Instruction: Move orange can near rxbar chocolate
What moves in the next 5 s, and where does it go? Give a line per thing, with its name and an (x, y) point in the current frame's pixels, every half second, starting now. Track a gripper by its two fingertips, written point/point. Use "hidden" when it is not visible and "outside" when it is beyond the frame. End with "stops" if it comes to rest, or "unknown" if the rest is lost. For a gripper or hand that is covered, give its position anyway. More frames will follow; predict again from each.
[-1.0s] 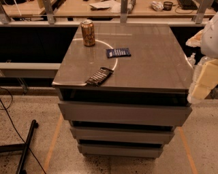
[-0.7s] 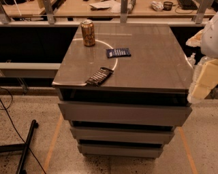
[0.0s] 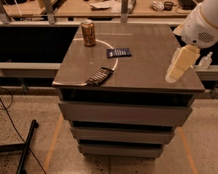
robot gripper: (170, 81)/(174, 32) (158, 73)/(169, 30) (152, 71)/(163, 28) (147, 68)/(158, 26) (129, 57)/(141, 18) (107, 42)/(120, 12) (89, 36)/(104, 13) (81, 36)/(94, 18) (74, 36)/(85, 22) (76, 32)/(85, 20) (78, 27)/(85, 19)

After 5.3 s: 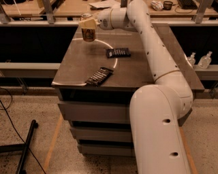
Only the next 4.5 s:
orange can: (88, 28) (95, 27) (97, 38) (95, 50) (91, 53) (90, 54) (92, 56) stops
robot gripper: (80, 24)/(85, 18) (86, 25)/(92, 16) (87, 36)/(94, 25) (86, 48)/(92, 37) (82, 52)/(88, 40) (80, 53)/(87, 40) (80, 59)/(89, 37) (83, 58)/(92, 32) (92, 49)/(102, 19) (100, 41)/(111, 8)

